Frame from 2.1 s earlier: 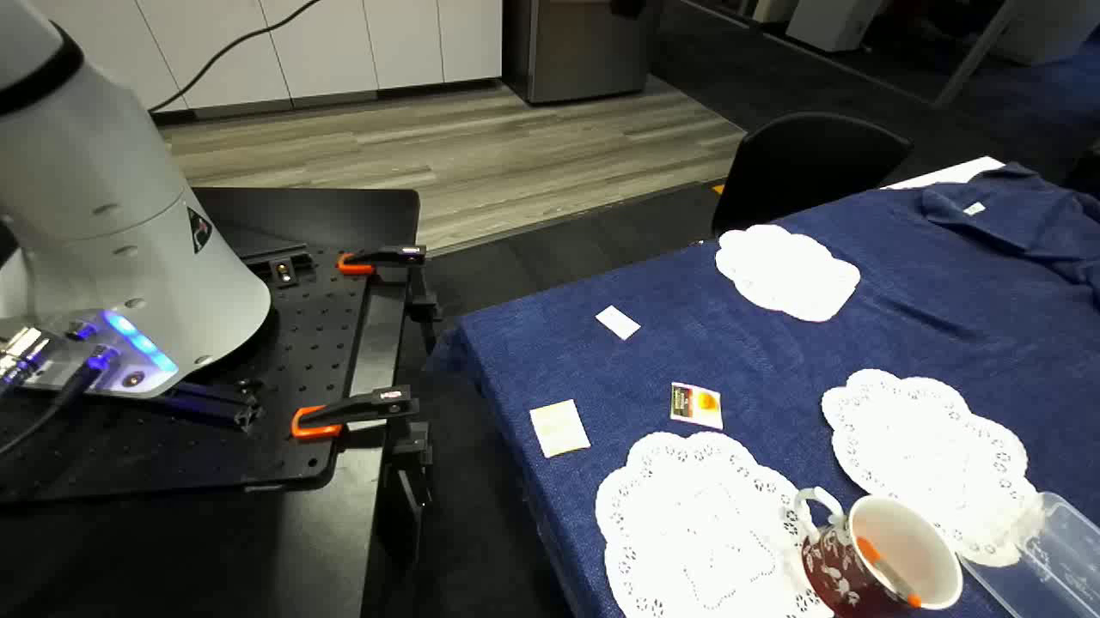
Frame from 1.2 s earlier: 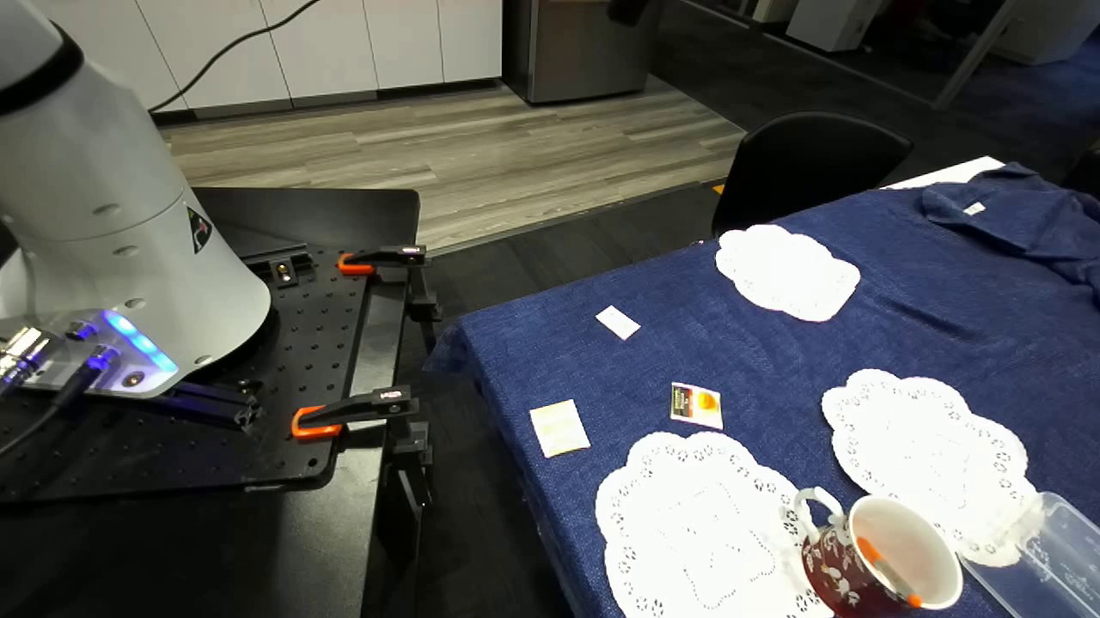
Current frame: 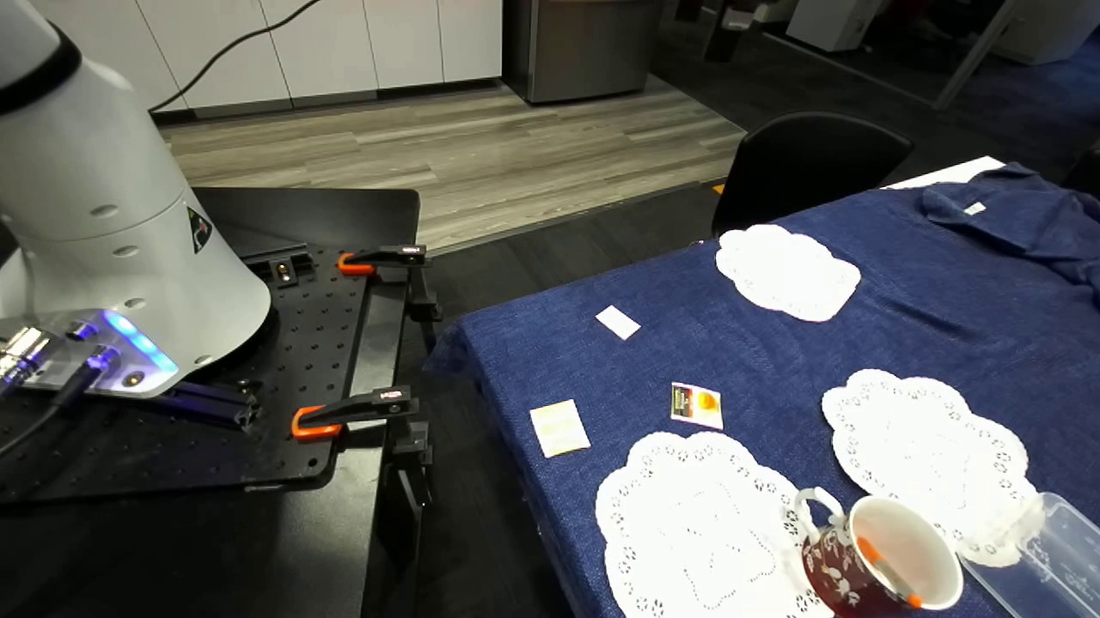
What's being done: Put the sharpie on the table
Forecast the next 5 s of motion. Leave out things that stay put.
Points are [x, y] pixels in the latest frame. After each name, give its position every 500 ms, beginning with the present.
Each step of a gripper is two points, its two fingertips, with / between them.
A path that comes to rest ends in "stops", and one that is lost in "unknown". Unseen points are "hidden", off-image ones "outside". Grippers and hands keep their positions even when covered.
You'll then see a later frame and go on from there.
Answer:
gripper: [719, 59]/[688, 20] [769, 96]/[766, 61] [798, 156]/[828, 123] [838, 218]/[895, 191] [847, 226]/[913, 201] [876, 252]/[986, 238] [879, 312]/[1005, 319] [843, 358]/[968, 387] [831, 408]/[961, 456] [844, 466]/[977, 521] [854, 515]/[976, 569]

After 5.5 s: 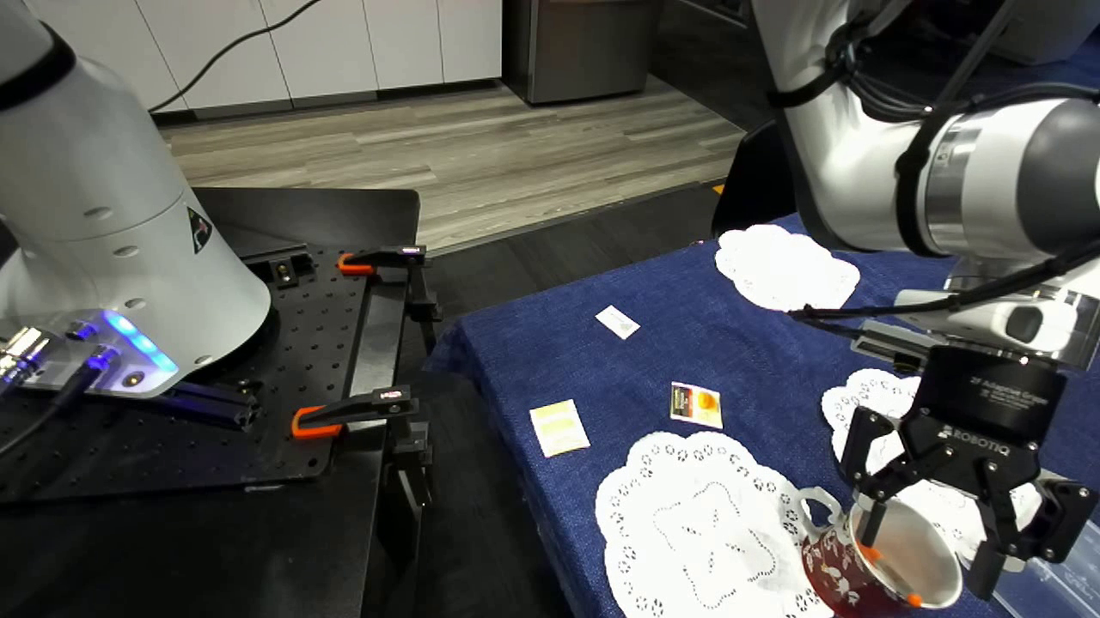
orange sharpie: [889, 572] [889, 572] [903, 569] [922, 565] [979, 528] [1037, 405] [1004, 277] [931, 217] [861, 202] [795, 222] [734, 244]
gripper: [869, 540]/[973, 585] [858, 561]/[953, 604] [883, 587]/[931, 609] [910, 600]/[926, 608] [994, 563]/[1014, 569] outside [1047, 280]/[1064, 278] [993, 235]/[1003, 231] [907, 209]/[912, 205] [807, 232]/[811, 228] [770, 272]/[773, 269]

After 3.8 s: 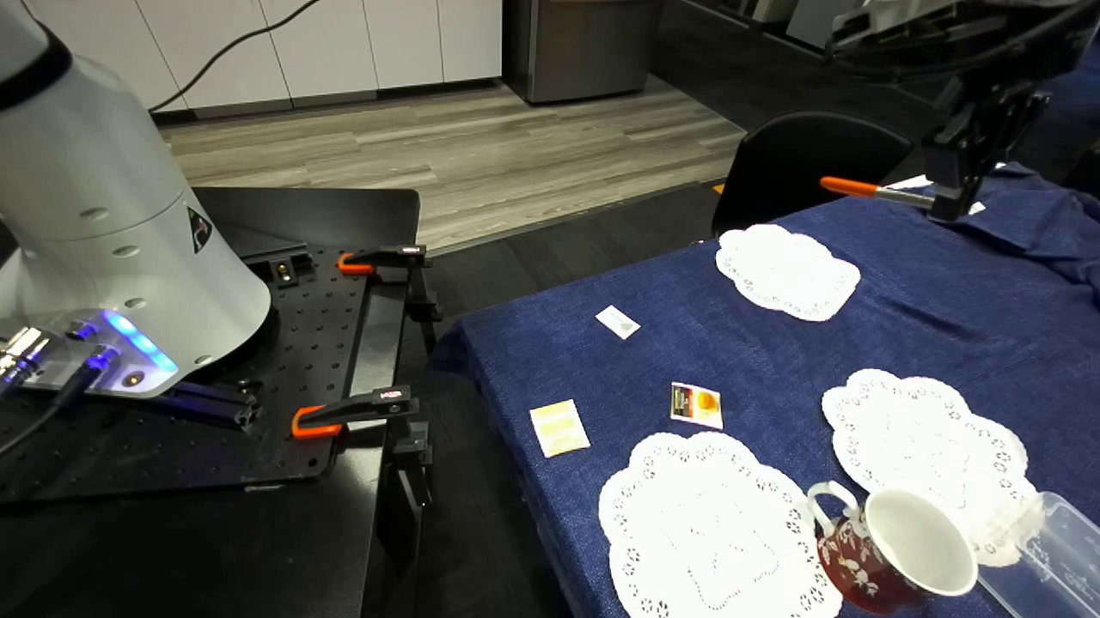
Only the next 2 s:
orange sharpie: [887, 194] [821, 214] [755, 233] [720, 270] [723, 302]
gripper: [948, 215]/[955, 211] [834, 217]/[838, 213] [788, 256]/[792, 252] [753, 301]/[757, 298] [751, 319]/[774, 303]

